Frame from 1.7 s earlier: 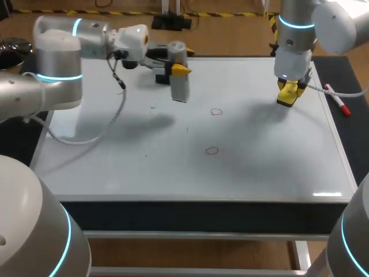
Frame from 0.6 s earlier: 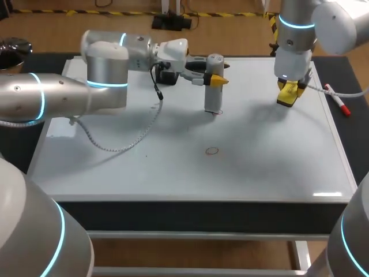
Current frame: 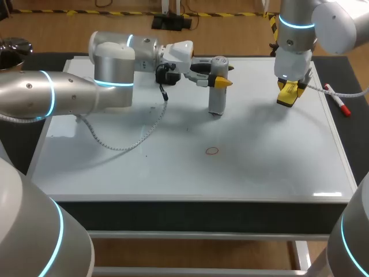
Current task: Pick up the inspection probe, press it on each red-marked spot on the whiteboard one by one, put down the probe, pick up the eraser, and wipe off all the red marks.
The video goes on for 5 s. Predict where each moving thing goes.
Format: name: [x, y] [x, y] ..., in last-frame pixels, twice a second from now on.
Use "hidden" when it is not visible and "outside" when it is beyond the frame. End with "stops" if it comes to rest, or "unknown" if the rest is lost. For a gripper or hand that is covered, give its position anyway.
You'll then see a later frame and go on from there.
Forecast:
gray cylindrical inspection probe: [218, 85] [218, 85] [218, 85] [210, 82] [183, 68] [142, 71] [117, 71] stops
yellow whiteboard eraser: [290, 92] [290, 92] [290, 92] [290, 92] [290, 92] [290, 92] [289, 92] [267, 93] [229, 105] [213, 108] [215, 109]
robot's left gripper: [229, 74] [229, 75] [228, 75] [225, 69] [191, 55] [149, 57] [123, 57] stops
robot's right gripper: [292, 91] [292, 91] [292, 91] [292, 91] [292, 91] [292, 91] [292, 91] [273, 91] [227, 104] [212, 106] [210, 110]

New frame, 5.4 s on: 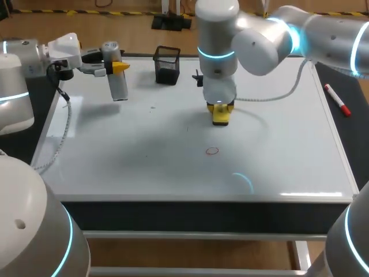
gray cylindrical inspection probe: [115, 71] [115, 71] [115, 71] [115, 71] [115, 71] [115, 71] [139, 83] [179, 102] [201, 116] [211, 123] [212, 125]
yellow whiteboard eraser: [220, 111] [240, 111] [260, 90] [280, 89] [288, 88] stops
robot's left gripper: [121, 57] [121, 57] [121, 57] [121, 57] [121, 57] [121, 57] [148, 70] [189, 90] [218, 108] [222, 113] [223, 116]
robot's right gripper: [222, 110] [241, 110] [261, 89] [281, 89] [290, 88] stops

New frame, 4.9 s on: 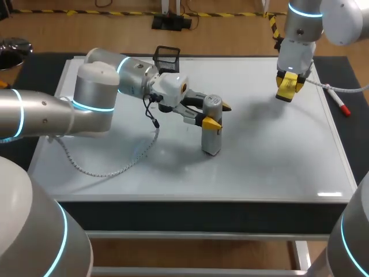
gray cylindrical inspection probe: [212, 125] [213, 125] [209, 119] [183, 90] [142, 79] [118, 79] [114, 80] stops
yellow whiteboard eraser: [288, 87] [288, 87] [288, 87] [288, 87] [288, 87] [288, 87] [265, 105] [237, 127] [215, 146] [216, 147] [217, 148]
robot's left gripper: [223, 115] [224, 115] [224, 115] [194, 80] [149, 66] [123, 66] [120, 67] stops
robot's right gripper: [289, 87] [289, 87] [289, 87] [289, 87] [289, 87] [289, 87] [279, 88] [242, 128] [211, 146] [207, 150] [210, 149]

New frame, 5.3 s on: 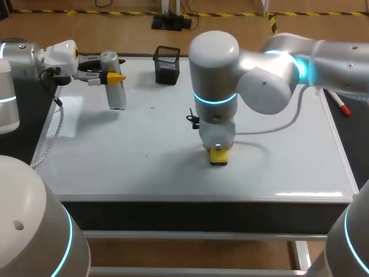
yellow whiteboard eraser: [218, 148] [235, 133] [251, 117] [253, 102] [244, 90] [235, 78] [229, 73] [229, 76] stops
robot's right gripper: [219, 148] [235, 146] [251, 118] [258, 108] [253, 95] [236, 78] [229, 72] [230, 75] [233, 74] [249, 58] [264, 47]

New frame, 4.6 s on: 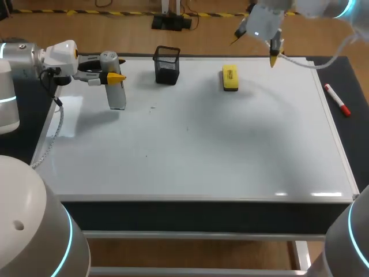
gray cylindrical inspection probe: [113, 80] [113, 80] [115, 73] [125, 52] [143, 29] [156, 23] [163, 30] [166, 40] [167, 46] [167, 50] [168, 53]
robot's left gripper: [120, 67] [120, 67] [120, 67] [133, 36] [151, 14] [165, 10] [170, 18] [174, 27] [175, 36] [174, 40] [175, 42]
robot's right gripper: [252, 55] [266, 45] [270, 41] stops

